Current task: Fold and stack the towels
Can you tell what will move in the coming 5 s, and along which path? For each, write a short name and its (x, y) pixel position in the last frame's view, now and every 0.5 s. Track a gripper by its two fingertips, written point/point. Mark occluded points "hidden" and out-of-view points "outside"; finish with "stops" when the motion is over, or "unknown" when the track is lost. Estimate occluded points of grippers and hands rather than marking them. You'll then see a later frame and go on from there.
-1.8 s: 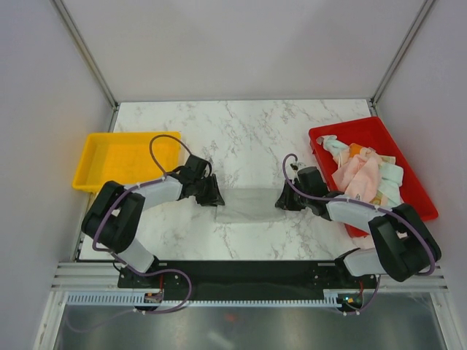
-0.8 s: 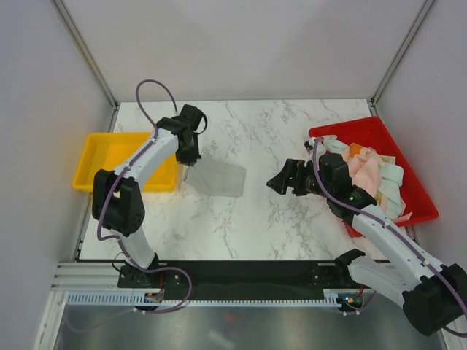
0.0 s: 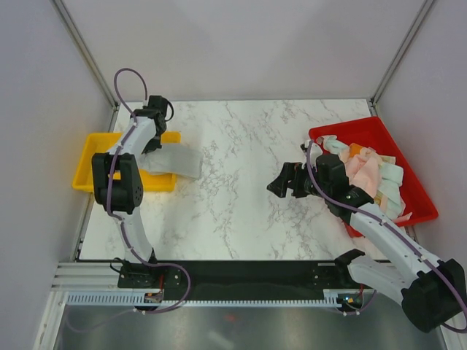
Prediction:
grey towel: (170, 160) (157, 160) (148, 160) (146, 160) stops
pink towel: (359, 183) (359, 183) (359, 183) (359, 183) (359, 183) (359, 183) (359, 183) (359, 183) (359, 183) (349, 160) (293, 175)
robot's left gripper: (143, 153)/(143, 153) (135, 164)/(135, 164) (128, 162)/(128, 162) (114, 157)/(123, 156) (117, 140)/(135, 137) (142, 166)/(156, 162) (139, 165)/(153, 161) (183, 133)/(205, 130) (187, 153)/(206, 148) (193, 151)/(211, 146) (196, 151)/(213, 146)
robot's right gripper: (268, 187)/(286, 185) (268, 187)/(286, 185) (269, 186)/(287, 184) (268, 182)/(286, 179) (268, 179)/(286, 177) (268, 167)/(287, 165) (270, 163)/(290, 163) (313, 130)/(336, 141) (361, 146)/(380, 161) (372, 139)/(372, 139) (280, 151)/(280, 151)

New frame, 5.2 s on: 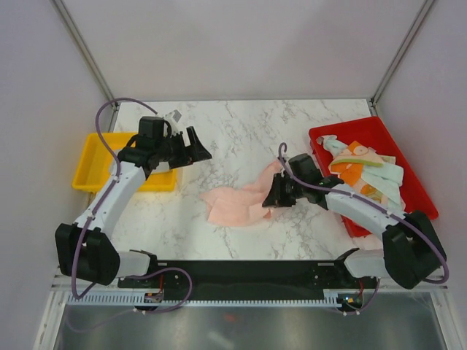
pink towel: (247, 202) (250, 206) (250, 206) (250, 206) (250, 206) (250, 206) (239, 194) (234, 189) (233, 189) (253, 201) (259, 205)
robot's left gripper: (193, 161)/(210, 156) (196, 182)/(214, 179) (197, 192)/(214, 188) (233, 149)/(248, 149) (269, 159)/(281, 163) (282, 165)/(282, 166) (239, 136)/(239, 136) (240, 145)/(240, 145) (228, 135)/(228, 135) (223, 165)/(223, 165) (218, 184)/(218, 184)
robot's right gripper: (263, 204)/(265, 204) (260, 169)/(273, 169) (277, 159)/(290, 162) (283, 165)/(296, 168) (290, 175)/(302, 179) (292, 177)/(303, 181) (273, 187)/(285, 192) (255, 184)/(268, 188) (266, 181)/(266, 181) (268, 217)/(268, 217) (251, 184)/(262, 183)

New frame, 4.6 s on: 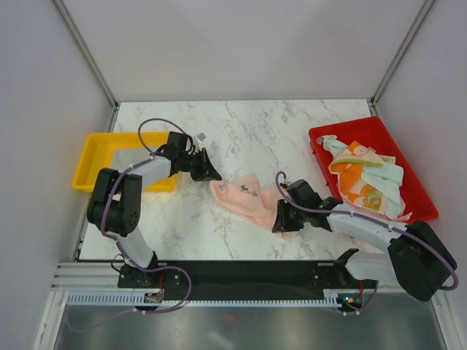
pink towel: (258, 204) (259, 205) (260, 206) (260, 206) (261, 206) (261, 203) (261, 173) (256, 178) (250, 184) (246, 173) (243, 162)
robot's left gripper: (221, 178)/(221, 178) (218, 186)/(218, 186) (218, 186)/(218, 186) (217, 186)/(217, 186) (213, 187)/(217, 186) (216, 183)/(216, 183) (218, 143)/(218, 143) (209, 145)/(209, 145) (219, 118)/(219, 118) (223, 105)/(223, 105) (221, 108)/(221, 108)
robot's right gripper: (272, 230)/(275, 230) (248, 176)/(259, 175) (251, 181)/(261, 180) (248, 180)/(254, 178) (255, 179)/(255, 179) (262, 181)/(262, 181) (283, 141)/(283, 141) (307, 133)/(307, 133) (269, 116)/(269, 116) (264, 107)/(264, 107) (263, 108)/(263, 108)

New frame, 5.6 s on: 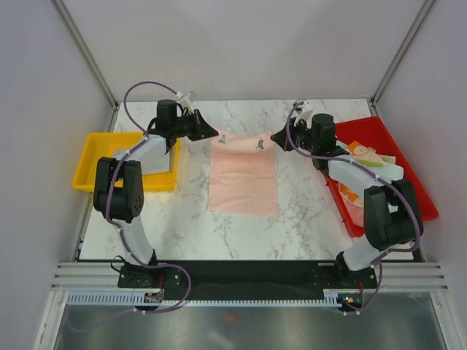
pink towel: (243, 174) (243, 184) (243, 186) stops
robot's left gripper: (218, 133)/(218, 133) (220, 154)/(220, 154) (219, 162)/(219, 162) (215, 178)/(221, 178) (210, 178)/(221, 178) (214, 181)/(225, 180) (212, 197)/(223, 196) (212, 194)/(224, 193) (209, 191)/(226, 188) (219, 190)/(234, 188) (220, 202)/(232, 200)
robot's right gripper: (272, 137)/(272, 137) (272, 162)/(272, 162) (269, 178)/(269, 178) (270, 195)/(271, 195) (272, 196)/(277, 194) (265, 186)/(271, 185) (270, 199)/(276, 198) (273, 203)/(279, 202) (282, 207)/(289, 210) (279, 211)/(285, 214) (278, 210)/(285, 213)

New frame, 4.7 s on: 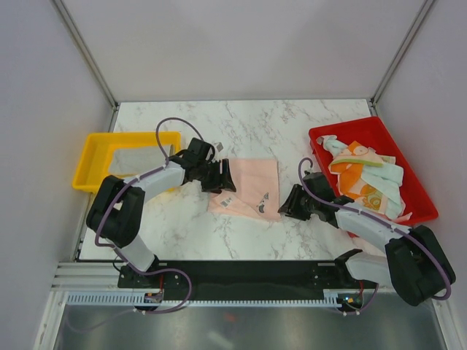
pink towel: (244, 188) (245, 189) (245, 191) (245, 191) (245, 191) (245, 191) (245, 191) (245, 191) (252, 173) (257, 158) (253, 167)
robot's left gripper: (222, 192)/(235, 190) (217, 202)/(229, 201) (208, 170)/(220, 167) (210, 161)/(220, 159) (213, 160)/(221, 158) (214, 161)/(221, 159) (214, 162)/(220, 161) (219, 160)/(219, 160) (221, 145)/(221, 145) (222, 148)/(222, 148) (223, 156)/(223, 156)
robot's right gripper: (279, 211)/(285, 214) (279, 209)/(285, 212) (271, 177)/(279, 178) (274, 165)/(279, 165) (272, 164)/(277, 164) (272, 162)/(276, 163) (271, 161)/(276, 162) (274, 161)/(274, 161) (287, 148)/(287, 148) (300, 143)/(300, 143) (297, 158)/(297, 158)

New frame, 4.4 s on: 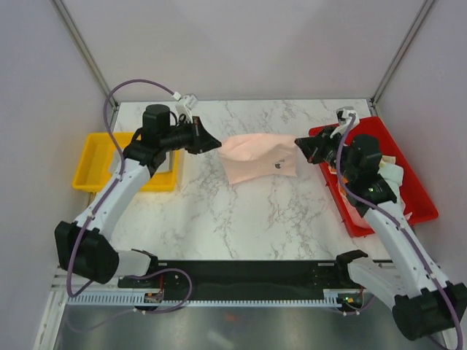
pink towel: (258, 157) (254, 165) (250, 174) (246, 182) (247, 175) (249, 169) stops
robot's left gripper: (221, 144)/(221, 144) (220, 157)/(220, 157) (223, 159)/(223, 159) (225, 146)/(225, 146) (227, 135)/(227, 135) (211, 136)/(224, 133) (212, 152)/(223, 149) (220, 138)/(228, 137) (223, 140)/(228, 139) (225, 142)/(230, 141) (227, 140)/(227, 140)
robot's right gripper: (296, 140)/(296, 140) (303, 154)/(303, 154) (279, 172)/(279, 172) (280, 154)/(280, 154) (278, 153)/(278, 153) (277, 139)/(287, 142) (281, 153)/(290, 156) (273, 148)/(282, 150) (274, 147)/(282, 149) (274, 147)/(280, 148) (283, 150)/(283, 150)

